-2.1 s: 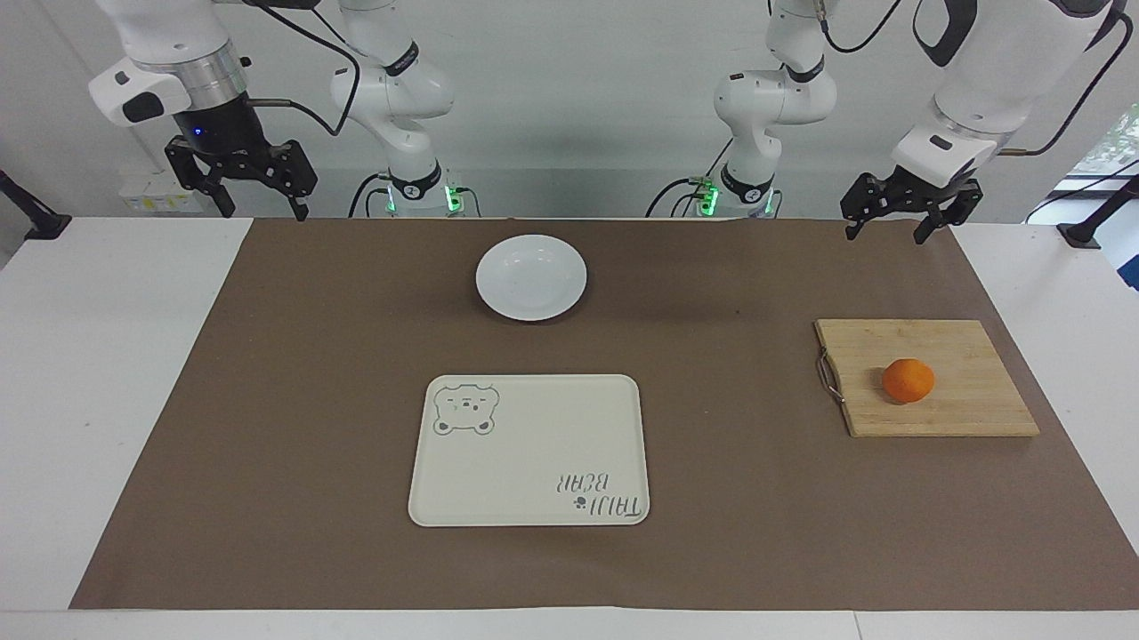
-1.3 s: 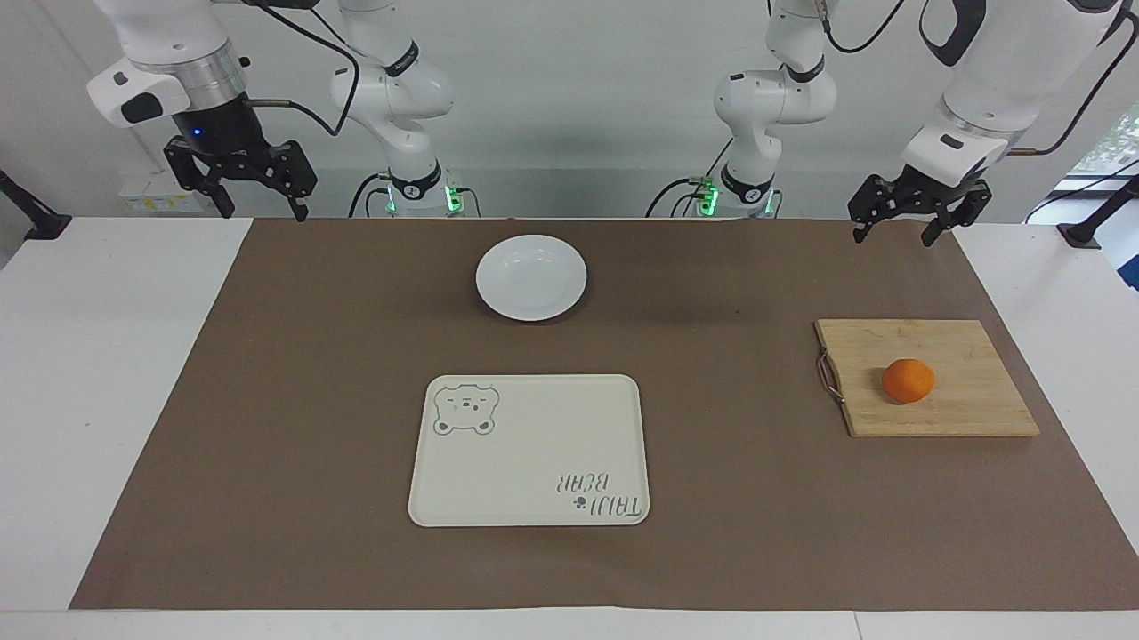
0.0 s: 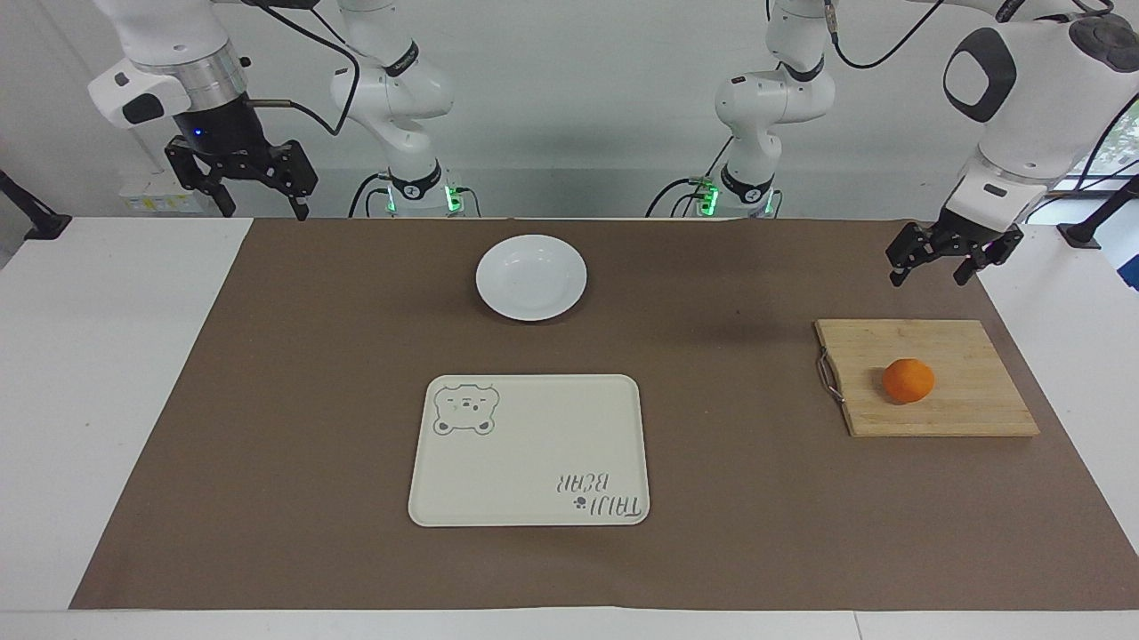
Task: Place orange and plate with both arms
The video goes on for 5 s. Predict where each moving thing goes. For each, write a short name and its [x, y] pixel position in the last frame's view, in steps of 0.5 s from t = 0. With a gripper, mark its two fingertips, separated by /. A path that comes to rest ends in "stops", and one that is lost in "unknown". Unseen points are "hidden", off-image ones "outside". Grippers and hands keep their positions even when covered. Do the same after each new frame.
orange: [908, 380] [908, 380] [908, 380] [908, 380] [908, 380] [913, 379] [939, 366] [956, 325] [905, 304] [798, 293] [696, 281]
robot's left gripper: [901, 281]/[961, 279] [922, 306]/[980, 306] [920, 348]/[974, 347] [903, 378]/[953, 377] [885, 386]/[932, 384] [888, 389]/[925, 387] [914, 378]/[955, 375] [933, 331]/[977, 328] [867, 312]/[914, 308] [767, 306]/[812, 300] [667, 280]/[711, 272]

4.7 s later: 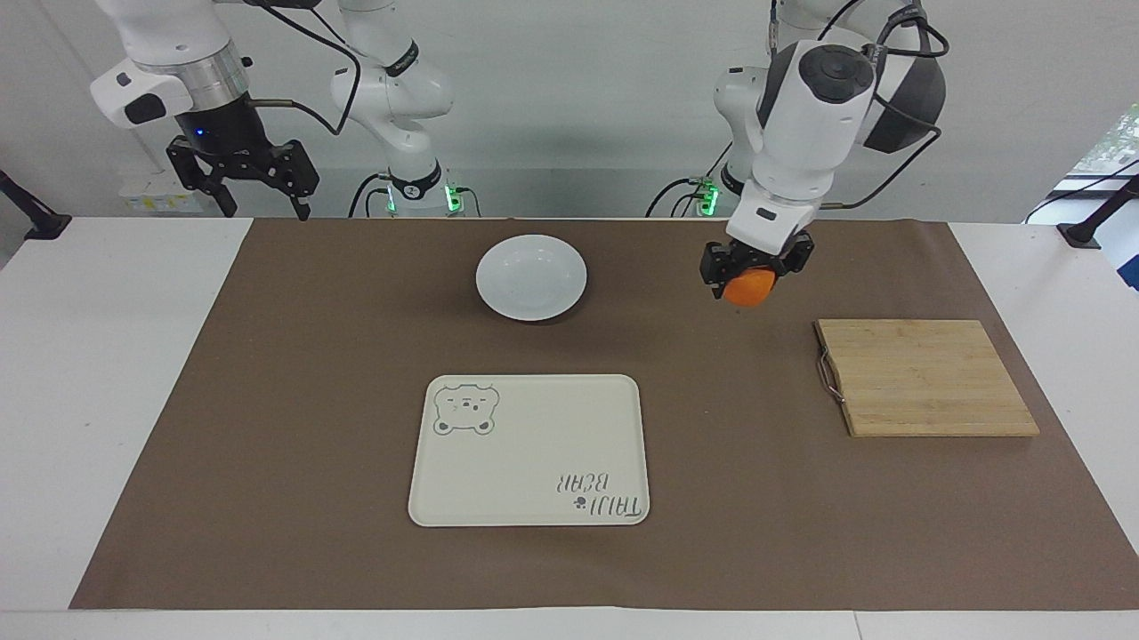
orange: [749, 284] [654, 278] [560, 272] [541, 275] stops
robot's left gripper: [723, 296]/[768, 289] [626, 275]/[669, 268] [538, 284]/[576, 277] [518, 288]/[552, 281] [515, 283]/[558, 273] [583, 308]/[631, 298] [714, 322]/[766, 317] [814, 305]/[872, 305] [850, 268]/[912, 269] stops
robot's right gripper: [234, 212]/[302, 215] [237, 208]/[305, 212] [233, 208]/[300, 212] [258, 205]/[321, 206] [296, 215]/[351, 209] [343, 241]/[387, 228] [377, 270]/[411, 248] [429, 280]/[457, 258] [462, 290]/[487, 270] [479, 288]/[501, 270] [489, 286]/[505, 273]

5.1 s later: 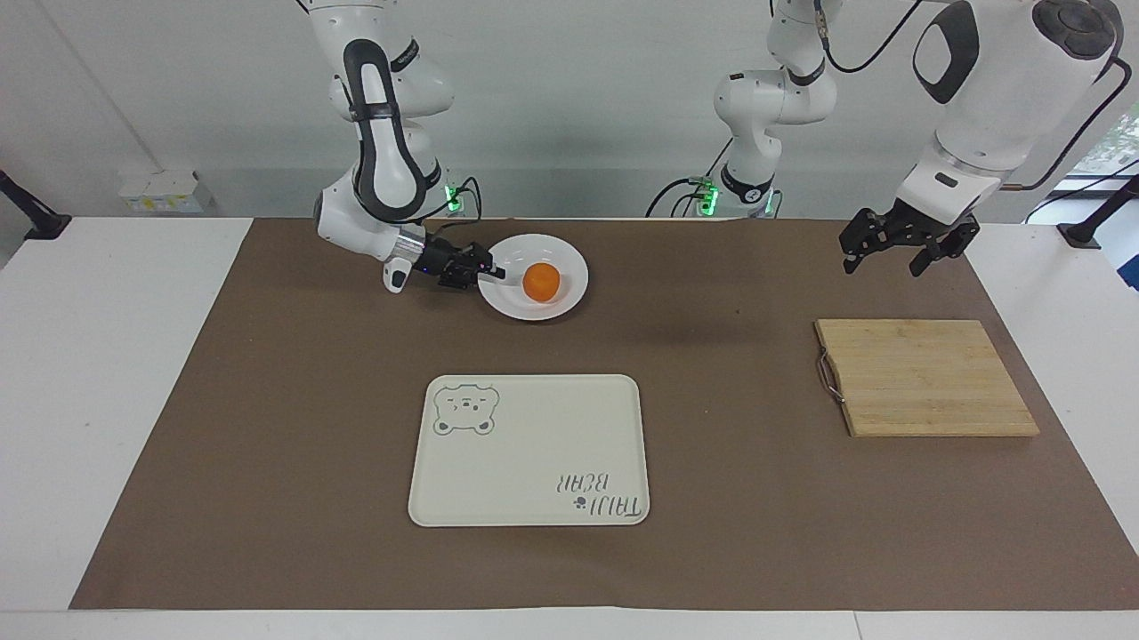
orange: [541, 281] [548, 288] [550, 303] [555, 316] [558, 348] [553, 388] [538, 431] stops
white plate: [532, 277] [537, 281] [541, 288] [544, 302] [549, 336] [546, 372] [532, 415] [533, 419] stops
robot's right gripper: [492, 285]/[504, 275] [499, 281]/[500, 280] [501, 291]/[502, 290] [504, 303]/[505, 302] [507, 334]/[508, 333] [499, 368]/[500, 367] [483, 405]/[484, 405] [485, 418]/[486, 418] [488, 415]/[489, 415] [481, 417]/[485, 415] [462, 420]/[487, 408]

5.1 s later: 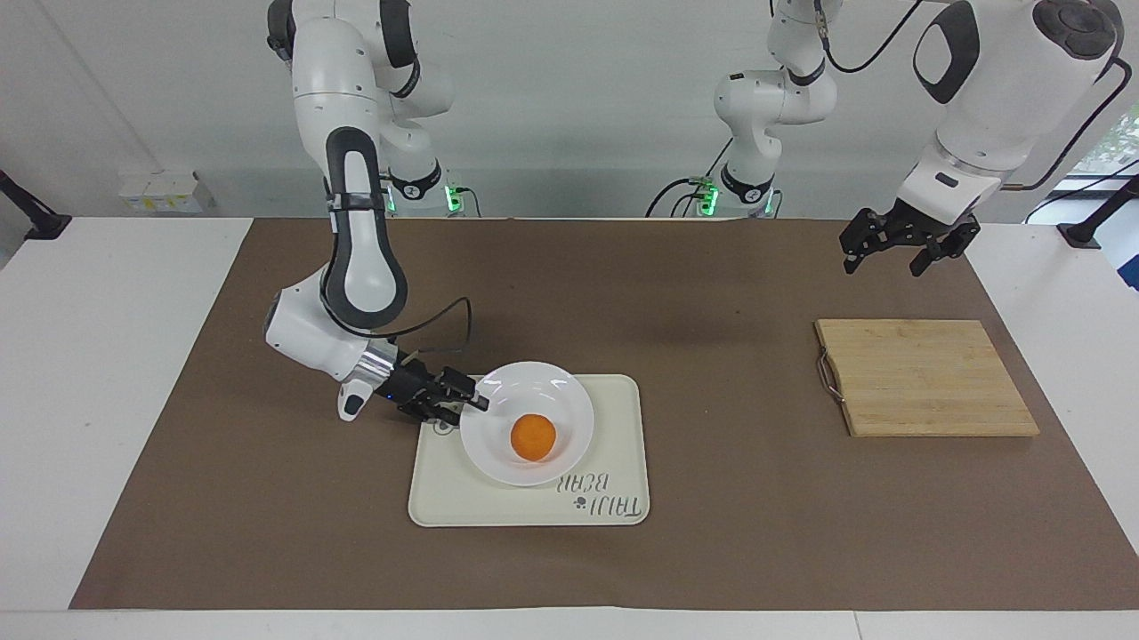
robot's right gripper: [458, 421]/[485, 407] [415, 434]/[455, 416] [345, 416]/[400, 408] [322, 362]/[376, 370] [270, 319]/[325, 326] [251, 275]/[309, 279] [236, 229]/[298, 232] [218, 175]/[286, 178] [231, 184]/[297, 186] stops

